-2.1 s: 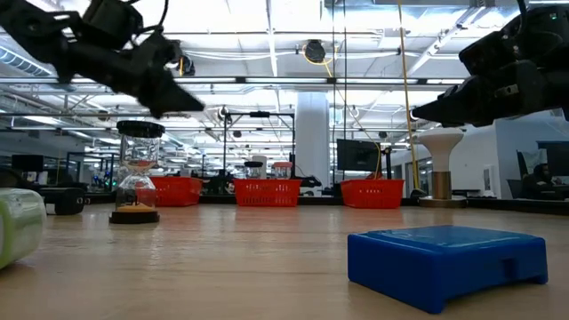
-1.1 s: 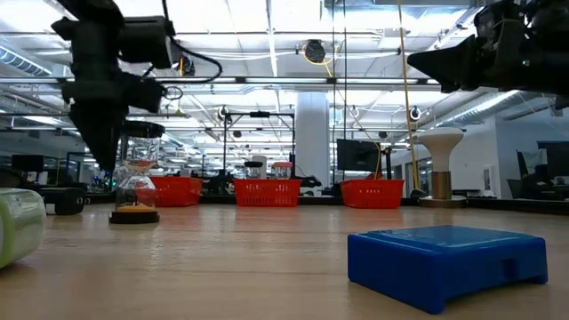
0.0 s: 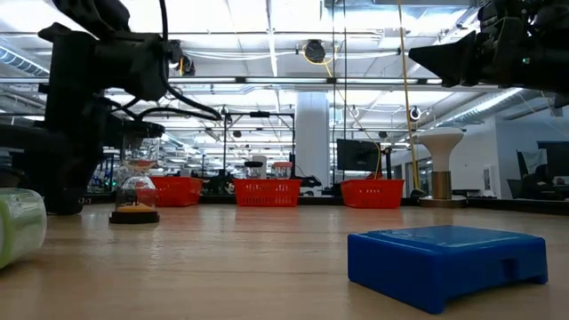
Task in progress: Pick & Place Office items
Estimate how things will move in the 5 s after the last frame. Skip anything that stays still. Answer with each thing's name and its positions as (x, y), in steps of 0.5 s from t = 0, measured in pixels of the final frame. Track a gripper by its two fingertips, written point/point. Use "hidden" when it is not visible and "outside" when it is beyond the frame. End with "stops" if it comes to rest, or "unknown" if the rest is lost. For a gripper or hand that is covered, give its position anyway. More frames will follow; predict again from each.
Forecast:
small black box with white label: (61, 201) (132, 133) (247, 134) (335, 152) (368, 168) (370, 178) (376, 188) (387, 200) stops
robot's left gripper: (61, 200)/(36, 207) (141, 149)/(141, 148) (261, 112)/(264, 105) (344, 145)/(349, 140) (371, 164)/(378, 160) (369, 174)/(376, 171) (391, 191)/(399, 189) (386, 205)/(400, 202) (373, 201)/(384, 198) (335, 168)/(337, 163) (318, 162)/(319, 160)
robot's right gripper: (413, 58)/(413, 58) (413, 58)/(413, 58) (409, 65)/(409, 65) (406, 72)/(406, 72) (405, 71)/(405, 71) (406, 70)/(406, 70) (405, 69)/(405, 69) (405, 76)/(405, 76) (405, 87)/(405, 87) (400, 93)/(400, 93) (387, 133)/(388, 134)

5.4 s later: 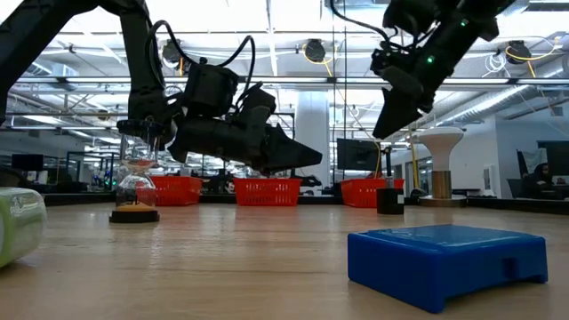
small black box with white label: (390, 202) (390, 202) (390, 202) (391, 202) (384, 184) (362, 144) (368, 160) (379, 180) (381, 189) (381, 195) hidden
robot's right gripper: (375, 135)/(380, 136) (377, 150)/(377, 150) (393, 177)/(385, 173) (393, 197)/(382, 192) (391, 193)/(386, 191) (344, 125)/(348, 125) (366, 158)/(369, 157) (374, 173)/(374, 172) (377, 179)/(375, 177) (381, 188)/(379, 185) (378, 186)/(377, 183)

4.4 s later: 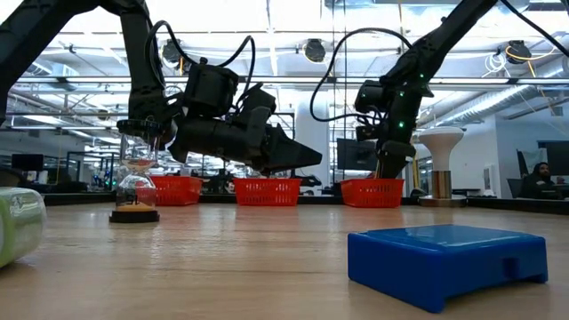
flat blue plastic box: (447, 264) (447, 264) (447, 264) (447, 264) (447, 264) (447, 264) (447, 264) (447, 264) (444, 264) (432, 262) (429, 261)
robot's left gripper: (320, 160)/(320, 158) (324, 155)/(325, 153) (325, 156)/(325, 153) (326, 136)/(326, 136) (297, 93)/(297, 92) (247, 105)/(247, 105) stops
robot's right gripper: (381, 187)/(380, 185) (379, 188)/(378, 184) (371, 144)/(372, 142) (371, 146)/(371, 146) (383, 150)/(383, 150) (394, 136)/(394, 136) (458, 157)/(430, 161) (541, 186)/(429, 194) outside/(438, 237) (539, 261)/(451, 245) (546, 267)/(434, 244)

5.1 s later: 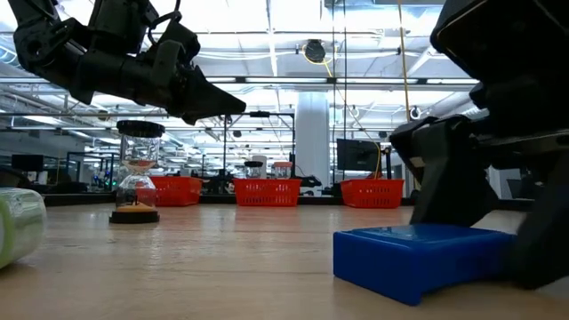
flat blue plastic box: (429, 260) (351, 208) (279, 172) (231, 205) (229, 207) (229, 207) (229, 207) (229, 207) (229, 206) (215, 200) (191, 190)
robot's left gripper: (245, 106)/(245, 105) (241, 101)/(241, 100) (205, 120)/(206, 120) (188, 144)/(188, 144) (187, 146)/(187, 145) (209, 110)/(209, 109) (219, 136)/(220, 135) (225, 184)/(231, 183) (227, 209)/(231, 210) (208, 157)/(215, 155) (160, 171)/(171, 170)
robot's right gripper: (554, 299)/(440, 268) (438, 228)/(396, 220) (282, 170)/(285, 171) (241, 206)/(242, 205) (240, 194)/(241, 188) (285, 165)/(285, 165) (320, 132)/(320, 132) stops

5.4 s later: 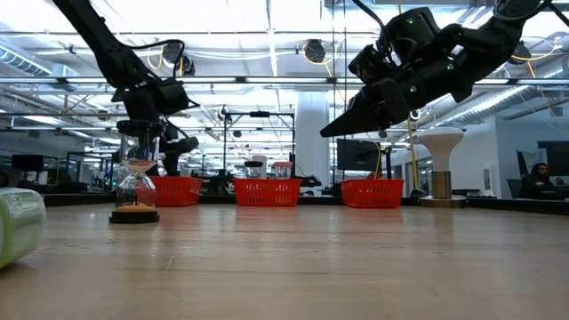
black-capped hourglass with orange sand: (138, 172) (138, 172) (138, 172) (138, 172) (138, 172) (138, 172) (140, 171) (134, 177) (114, 193) (107, 196) (122, 187)
robot's left gripper: (162, 186)/(174, 185) (156, 186)/(178, 185) (192, 146)/(197, 145) (218, 113)/(218, 112) (216, 112)/(216, 111) (208, 115)/(205, 103) (161, 127)/(150, 109) (155, 139)/(142, 124) (145, 141)/(118, 137) (119, 172)/(63, 187) (117, 196)/(75, 209)
robot's right gripper: (322, 132)/(322, 132) (322, 132)/(322, 132) (318, 125)/(318, 125) (315, 118)/(315, 118) (315, 118)/(315, 118) (315, 119)/(315, 119) (318, 125)/(318, 125) stops

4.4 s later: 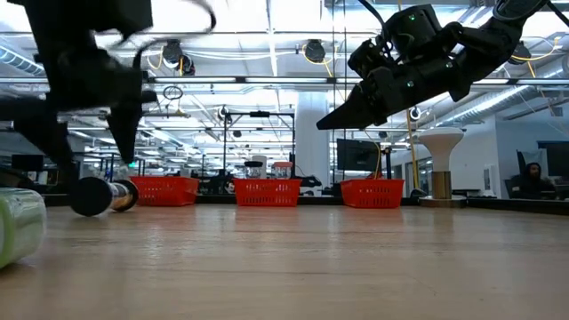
black-capped hourglass with orange sand: (106, 196) (111, 196) (165, 155) (218, 128) (253, 150) (255, 162) (256, 173) (257, 178) stops
robot's left gripper: (121, 164)/(67, 178) (117, 195)/(68, 209) (143, 182)/(108, 194) (232, 107)/(223, 83) (261, 147)/(264, 116) (263, 170)/(271, 142) (261, 173)/(271, 145) (255, 182)/(265, 155) (244, 174)/(250, 156) (236, 152)/(238, 142) (237, 147)/(237, 143)

